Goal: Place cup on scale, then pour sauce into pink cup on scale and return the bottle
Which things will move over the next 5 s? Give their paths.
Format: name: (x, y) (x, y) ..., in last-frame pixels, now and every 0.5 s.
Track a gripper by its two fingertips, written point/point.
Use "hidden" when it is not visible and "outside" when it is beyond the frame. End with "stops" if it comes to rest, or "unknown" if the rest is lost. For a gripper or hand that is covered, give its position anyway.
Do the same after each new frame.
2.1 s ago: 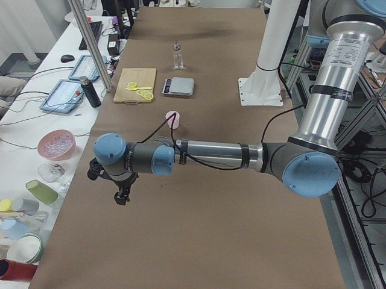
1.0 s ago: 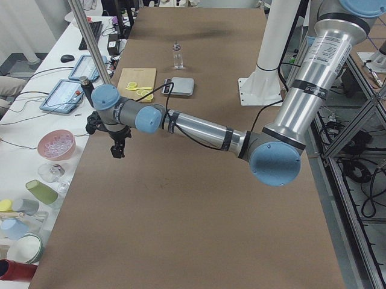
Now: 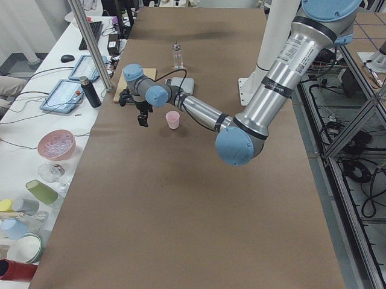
pink plastic cup: (173, 120) (173, 120) (173, 120) (173, 120) (174, 120) (173, 120) (173, 118) (173, 111) (172, 97) (171, 82) (171, 77)
robot's left gripper: (147, 126)/(152, 113) (157, 122)/(161, 109) (165, 122)/(169, 110) (168, 124)/(172, 111) (169, 127)/(172, 116) (170, 127)/(173, 118) (173, 123)/(173, 122) (172, 115)/(172, 115) (170, 100)/(170, 100) (170, 86)/(170, 85) (173, 79)/(173, 79)
robot's right gripper: (177, 6)/(176, 1) (177, 7)/(175, 2) (179, 9)/(176, 4) (184, 13)/(178, 9) (186, 17)/(179, 14) (187, 20)/(180, 16) (188, 23)/(181, 20) (188, 25)/(181, 22) (189, 33)/(182, 30) (187, 40)/(181, 36) (185, 46)/(179, 42)

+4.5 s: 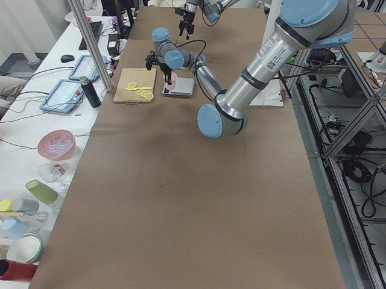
robot's left gripper: (170, 85)/(170, 85) (173, 79)/(173, 79) (172, 76)/(172, 76) (172, 77)/(172, 77) (173, 78)/(173, 77) (173, 78)/(173, 78) (174, 79)/(174, 78) (174, 79)/(174, 79) stops
robot's right gripper: (187, 40)/(181, 37) (185, 46)/(179, 42) (185, 50)/(178, 46) (184, 53)/(178, 48) (184, 55)/(178, 50) (184, 57)/(178, 51) (183, 58)/(177, 52) (183, 58)/(177, 53) (181, 59)/(175, 54) stops

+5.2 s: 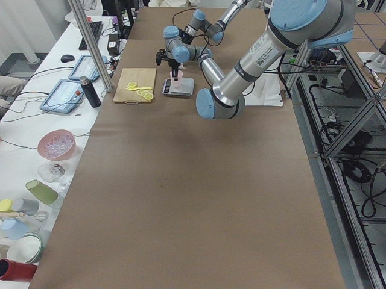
clear glass sauce bottle: (177, 57) (177, 57) (177, 57) (177, 57) hidden hidden hidden hidden (172, 46) (168, 45) (165, 46)
robot's left gripper: (176, 81)/(176, 81) (176, 81)/(176, 81) (177, 81)/(177, 81) (177, 82)/(177, 80) (177, 84)/(178, 75) (173, 88)/(175, 77) (167, 97)/(171, 85) (161, 108)/(167, 96) (159, 116)/(165, 103) (160, 119)/(165, 107) (160, 120)/(166, 107)
robot's right gripper: (180, 60)/(174, 55) (179, 61)/(174, 55) (178, 61)/(174, 57) (178, 61)/(174, 57) (177, 61)/(173, 57) (177, 59)/(174, 55) (178, 55)/(174, 49) (178, 53)/(172, 47) (174, 52)/(168, 45) (169, 51)/(163, 43) (166, 52)/(160, 44)

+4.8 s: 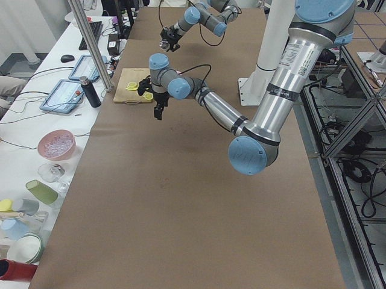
robot's left gripper: (160, 120)/(166, 107) (161, 123)/(166, 110) (163, 140)/(168, 126) (160, 157)/(166, 141) (159, 166)/(165, 148) (159, 170)/(165, 152) (158, 174)/(164, 155) (155, 178)/(161, 158) (154, 179)/(159, 159) stops

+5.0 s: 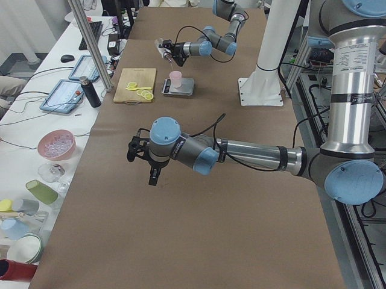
clear glass sauce bottle: (163, 51) (163, 50) (163, 50) (161, 51) (160, 52) (157, 48) (155, 43) (158, 39) (161, 36) (166, 33) (171, 31)
robot's right gripper: (164, 54)/(159, 47) (164, 53)/(159, 47) (163, 53)/(159, 47) (162, 55)/(157, 48) (160, 57)/(155, 49) (158, 56)/(153, 48) (155, 47)/(149, 40) (156, 43)/(152, 36) (161, 41)/(158, 35) (167, 36)/(165, 32) (172, 34)/(169, 30)

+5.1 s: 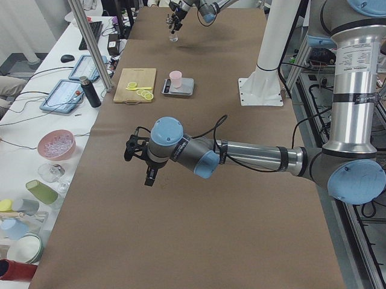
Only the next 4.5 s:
clear glass sauce bottle: (172, 30) (172, 34) (173, 35) stops
robot's right gripper: (172, 34)/(169, 30) (172, 37)/(170, 32) (173, 41)/(170, 37) (173, 42)/(170, 37) (173, 42)/(170, 37) (173, 42)/(170, 37) (174, 42)/(170, 35) (174, 41)/(170, 35) (176, 40)/(172, 34) (179, 39)/(175, 33)

